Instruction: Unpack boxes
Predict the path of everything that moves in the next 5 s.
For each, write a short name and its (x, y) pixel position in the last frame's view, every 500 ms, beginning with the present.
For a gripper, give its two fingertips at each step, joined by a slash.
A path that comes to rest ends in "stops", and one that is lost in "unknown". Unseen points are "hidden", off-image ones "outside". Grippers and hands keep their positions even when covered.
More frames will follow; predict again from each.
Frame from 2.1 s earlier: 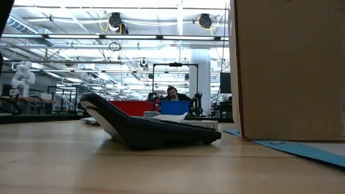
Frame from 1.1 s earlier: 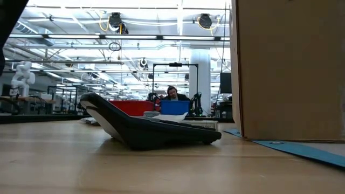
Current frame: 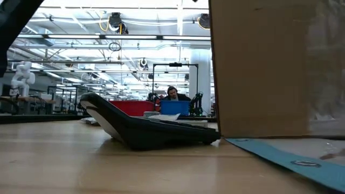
brown cardboard box: (288, 54) (278, 55) (267, 56) (256, 57) (239, 40) (215, 27) (222, 30) (233, 48) (252, 61) stops
black desk calculator: (150, 127) (119, 129) (88, 131) (57, 133) (50, 133) stops
white mesh pouch with blue edge: (307, 150) (309, 153) (311, 157) (313, 161) (301, 146) stops
green and white paper clip box: (188, 126) hidden hidden hidden (173, 124) (173, 124) (173, 124) (173, 124) (171, 125) (169, 126) (169, 126)
white paper wrapper: (160, 120) (151, 121) (142, 122) (133, 122) stops
crumpled clear tape scrap: (332, 151) (330, 154) (328, 156) (326, 159) (269, 138) (257, 142) stops
left gripper: outside outside outside outside outside outside outside (198, 42)/(208, 38) (197, 36)/(208, 30) (194, 2)/(202, 0) (170, 19)/(177, 16)

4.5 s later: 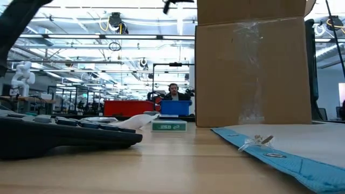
left gripper: (194, 2)/(202, 0) (170, 19)/(177, 16) (146, 36)/(152, 33) (136, 63)/(144, 59) (144, 100)/(157, 96) (143, 109)/(158, 105) (143, 114)/(158, 110) (144, 116)/(157, 113) (149, 113)/(161, 112) (147, 111)/(164, 111) (149, 112)/(165, 112)

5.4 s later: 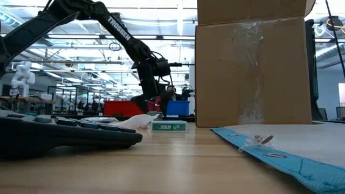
small grey-green patterned pack: (155, 115) (152, 115) (145, 115) (138, 115) (135, 115) (128, 114) (107, 110) (115, 91) (115, 74) (84, 109) (69, 105)
white paper wrapper: (133, 122) (133, 122) (133, 122) (133, 122) (130, 122) (125, 121) (109, 120) stops
left gripper: (148, 116)/(164, 117) (147, 116)/(161, 117) (140, 115)/(153, 116) (136, 116)/(149, 117) (135, 116)/(147, 117) (129, 115)/(141, 116) (107, 109)/(118, 112) (113, 87)/(122, 91) (112, 71)/(119, 74) (83, 106)/(85, 110) (74, 103)/(70, 107)

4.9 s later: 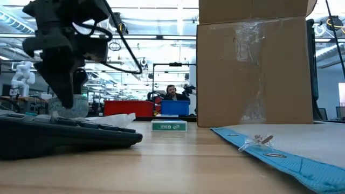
white mesh pouch with blue edge: (299, 144) (299, 144) (299, 144) (299, 144) (299, 144) (299, 144) (299, 144) (299, 144) (298, 144) (293, 144) (280, 147)
small grey-green patterned pack: (68, 107) (73, 100) (64, 103) (65, 110) (65, 114) stops
crumpled clear tape scrap: (257, 142) (257, 142) (257, 142) (257, 142) (257, 142) (257, 142) (256, 142) (256, 142) (256, 141) (241, 140) (205, 137)
left gripper: (73, 105)/(69, 109) (78, 95)/(73, 99) (71, 100)/(61, 104) (74, 104)/(64, 103) (103, 78)/(102, 79) (156, 86)/(162, 87) (193, 102)/(202, 101) (211, 103)/(222, 97) (229, 103)/(242, 94) (248, 89)/(262, 78) (271, 52)/(283, 46)

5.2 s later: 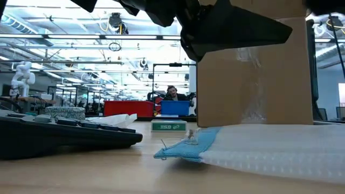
brown cardboard box: (255, 62) (255, 62) (255, 62) (253, 62) (243, 64) (243, 64) (243, 64) (243, 64) hidden hidden (243, 64)
white mesh pouch with blue edge: (275, 148) (278, 148) (280, 148) (272, 138) (246, 102) (228, 73) (230, 72) (237, 70) (230, 66) (240, 57) (248, 51)
green and white paper clip box: (169, 126) (169, 126) (169, 126) (169, 126) hidden (156, 125) hidden hidden hidden hidden (156, 125)
crumpled clear tape scrap: (191, 136) (194, 135) (195, 134) (192, 132) hidden hidden hidden (144, 136) stops

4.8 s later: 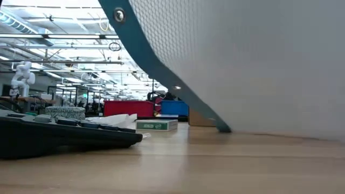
white mesh pouch with blue edge: (248, 51) (248, 51) (240, 53) (226, 59) (226, 58) (224, 60) (228, 63) (236, 65) (237, 60) (232, 51) (232, 54)

